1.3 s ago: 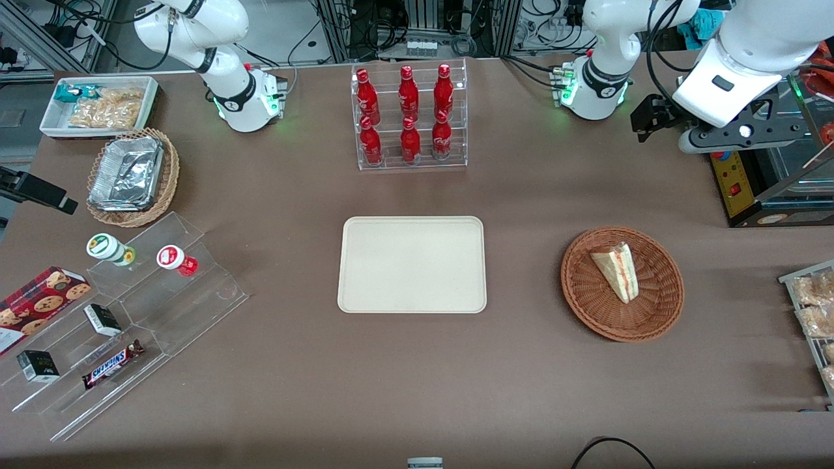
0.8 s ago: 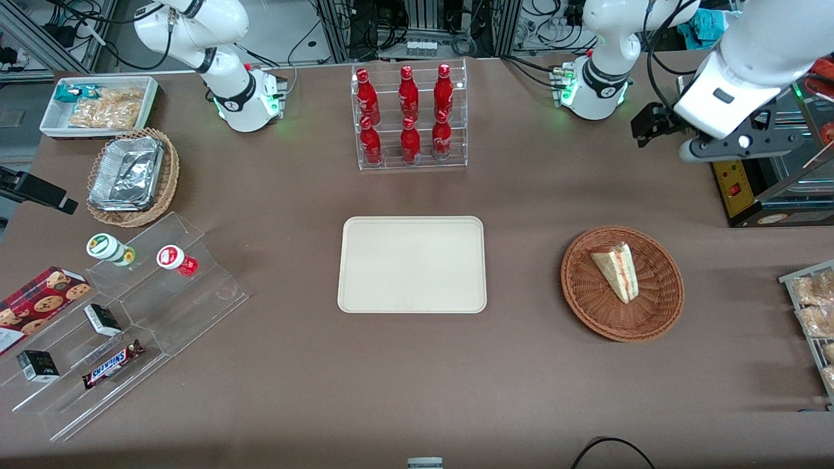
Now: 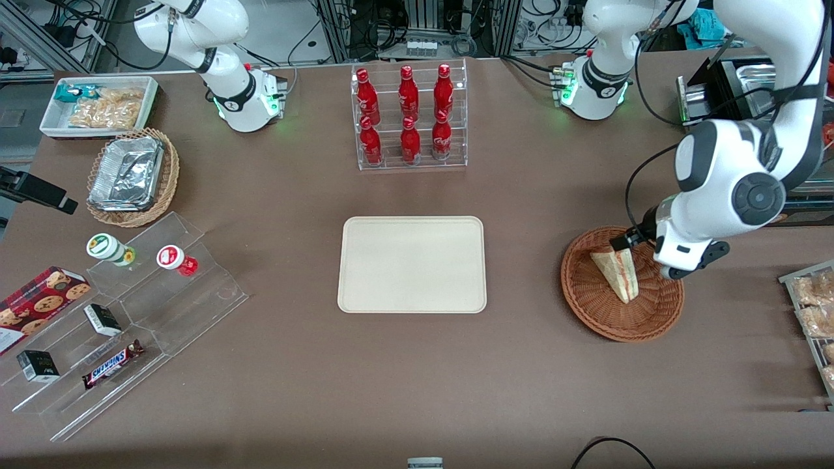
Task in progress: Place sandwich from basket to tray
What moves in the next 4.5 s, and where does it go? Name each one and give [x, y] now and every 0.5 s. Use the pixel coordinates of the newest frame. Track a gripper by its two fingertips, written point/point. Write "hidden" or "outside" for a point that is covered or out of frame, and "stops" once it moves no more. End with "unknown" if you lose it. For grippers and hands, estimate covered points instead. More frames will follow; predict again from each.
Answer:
wrapped triangular sandwich: [618, 271] [618, 271] [618, 271] [602, 272] [560, 266] [460, 248] [416, 251] [413, 258] stops
gripper: [616, 240]/[650, 223] [610, 261]/[637, 239] [598, 270]/[621, 251] [608, 266]/[616, 261] [560, 250]/[568, 248] [443, 220]/[451, 220] [412, 240]/[421, 239] [405, 258]/[437, 254] [498, 244]/[543, 236] [633, 216]/[686, 209]

